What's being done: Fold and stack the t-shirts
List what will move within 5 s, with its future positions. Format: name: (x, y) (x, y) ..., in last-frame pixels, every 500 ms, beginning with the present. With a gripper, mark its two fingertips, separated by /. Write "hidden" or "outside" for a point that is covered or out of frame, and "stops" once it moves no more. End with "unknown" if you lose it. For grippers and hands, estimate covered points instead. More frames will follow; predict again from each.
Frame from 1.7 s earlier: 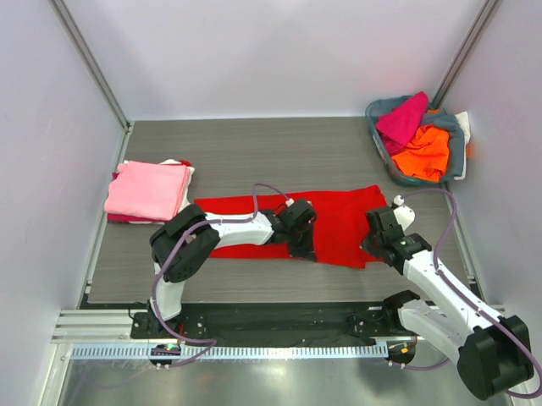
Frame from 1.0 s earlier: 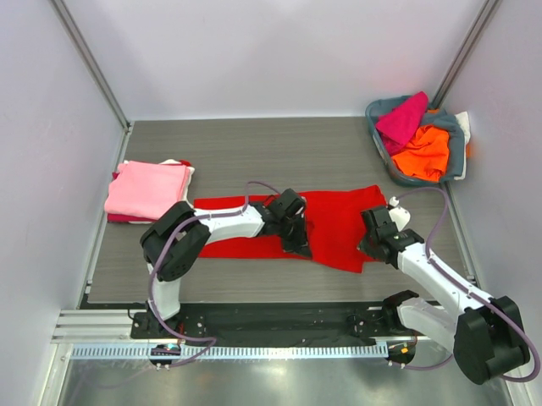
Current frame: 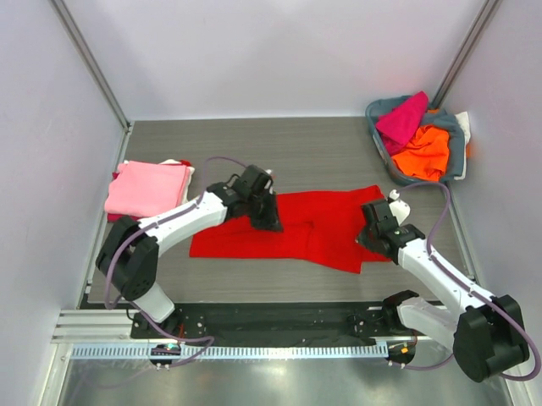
red t-shirt: (295, 227) (295, 227) (295, 225) (295, 218) (300, 220) (298, 222) (296, 222) (296, 222) (296, 222) (295, 220) (290, 210)
robot's left gripper: (280, 230)/(282, 230) (231, 207)/(231, 207) (215, 211)/(215, 211) (218, 216)/(218, 216) (249, 252)/(249, 252) (269, 288)/(269, 288) (271, 269)/(271, 269) (244, 234)/(253, 229) (267, 199)/(267, 199) (274, 167)/(274, 167) (275, 156)/(275, 156)
robot's right gripper: (362, 240)/(362, 240) (355, 243)/(355, 243) (354, 245)/(354, 245) (353, 224)/(353, 224) (349, 194)/(349, 194) (329, 171)/(329, 171) (322, 171)/(328, 173) (327, 190)/(334, 192) (329, 199)/(329, 199) (326, 176)/(326, 176) (327, 163)/(327, 163)

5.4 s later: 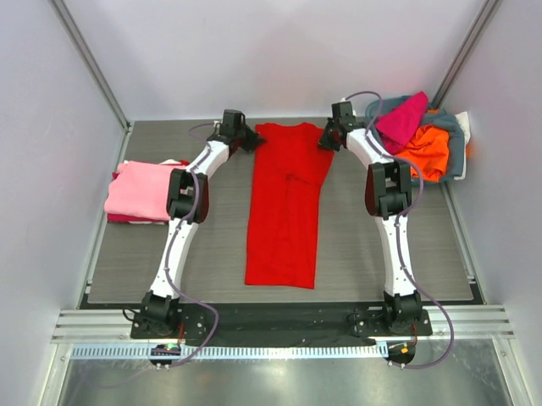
robot's left gripper: (265, 140)/(265, 140) (250, 139)/(253, 136) (235, 236)/(245, 230) (232, 272)/(243, 267) (240, 280)/(251, 276) (251, 278)/(251, 278) (249, 280)/(249, 280) (246, 284)/(256, 279) (256, 280)/(256, 280) (253, 281)/(258, 279) (257, 285)/(261, 284)
robot's right gripper: (319, 147)/(320, 147) (318, 147)/(326, 151) (314, 241)/(325, 244) (305, 273)/(316, 275) (310, 280)/(314, 281) (314, 281)/(314, 281) (323, 284)/(323, 284) (322, 285)/(326, 286) stops

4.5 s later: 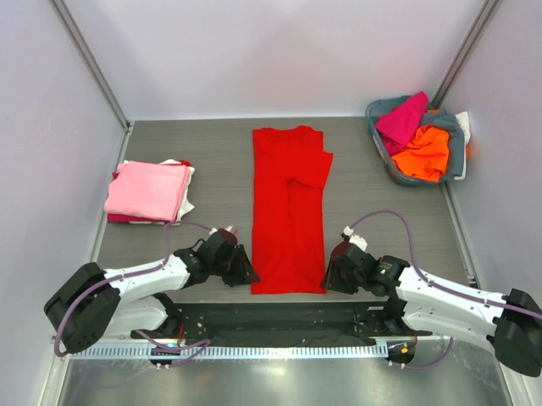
red t-shirt: (289, 209) (289, 206) (289, 203) (289, 188) (290, 181) stops
robot's left gripper: (253, 281)/(259, 279) (258, 286)/(261, 285) (255, 280)/(255, 280) (257, 219)/(257, 219) (259, 196)/(259, 196) (259, 178)/(259, 178) (249, 182)/(260, 172) (249, 210)/(258, 204) (253, 212)/(260, 207) (252, 215)/(259, 211) (256, 213)/(256, 213)
robot's right gripper: (322, 285)/(330, 287) (325, 289)/(327, 289) (323, 272)/(323, 272) (332, 219)/(332, 219) (330, 198)/(330, 198) (327, 181)/(327, 181) (317, 176)/(332, 183) (323, 206)/(332, 211) (319, 211)/(324, 214) (318, 211)/(322, 213) (319, 213)/(319, 213)

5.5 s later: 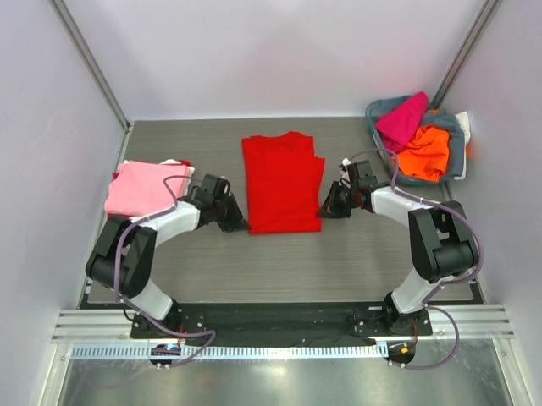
red t-shirt: (283, 183) (277, 196) (277, 196) (278, 196) (282, 204) (286, 208) (286, 198) (287, 191) (285, 184) (284, 177) (284, 177)
robot's left gripper: (249, 227)/(249, 227) (248, 247)/(248, 247) (242, 250)/(248, 247) (250, 251)/(253, 250) (250, 255)/(250, 255) (248, 254)/(248, 254) (248, 221)/(248, 221) (249, 190)/(249, 190) (248, 170)/(248, 170) (248, 156)/(248, 156) (246, 159)/(255, 149)
robot's right gripper: (319, 215)/(319, 215) (311, 232)/(319, 235) (311, 242)/(318, 244) (315, 244)/(316, 244) (319, 253)/(319, 253) (325, 245)/(325, 245) (328, 211)/(328, 211) (325, 181)/(325, 181) (317, 160)/(317, 160) (315, 155)/(315, 155) (310, 149)/(326, 158)

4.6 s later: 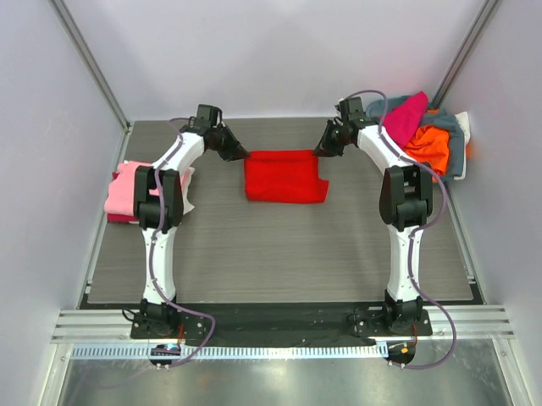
robot's left gripper: (249, 155)/(249, 155) (244, 160)/(254, 150) (267, 159)/(269, 157) (258, 196)/(258, 196) (249, 179)/(252, 176) (256, 155)/(258, 152) (245, 158)/(254, 148) (233, 166)/(247, 154) (238, 167)/(248, 158) (240, 166)/(248, 159) (243, 165)/(248, 160)
robot's right gripper: (315, 155)/(315, 155) (312, 153)/(328, 161) (308, 166)/(308, 166) (309, 198)/(309, 198) (317, 175)/(317, 175) (305, 152)/(305, 152) (312, 144)/(319, 155) (301, 152)/(313, 161) (300, 155)/(309, 161) stops

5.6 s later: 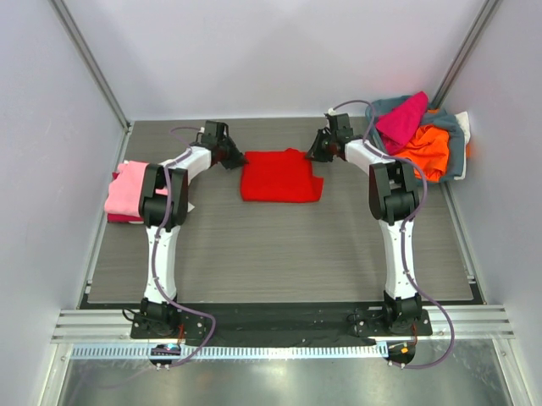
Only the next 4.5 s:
red t-shirt: (279, 177) (268, 180) (229, 176) (166, 187) (145, 188) (140, 187) (140, 186) (146, 185) (148, 191) (148, 191)
robot's left gripper: (248, 162)/(248, 162) (241, 155)/(241, 155) (192, 150)/(192, 150) (119, 164)/(119, 164) (98, 162)/(98, 162) (98, 163)/(98, 163) (99, 158)/(99, 158) (107, 154)/(108, 149) (109, 154)/(112, 138) (127, 163)/(128, 148)
robot's right gripper: (306, 159)/(306, 159) (300, 164)/(300, 164) (264, 169)/(264, 169) (199, 169)/(199, 169) (177, 174)/(177, 174) (169, 175)/(169, 175) (176, 164)/(176, 164) (180, 162)/(189, 166) (190, 163)/(199, 167) (221, 165)/(221, 165)

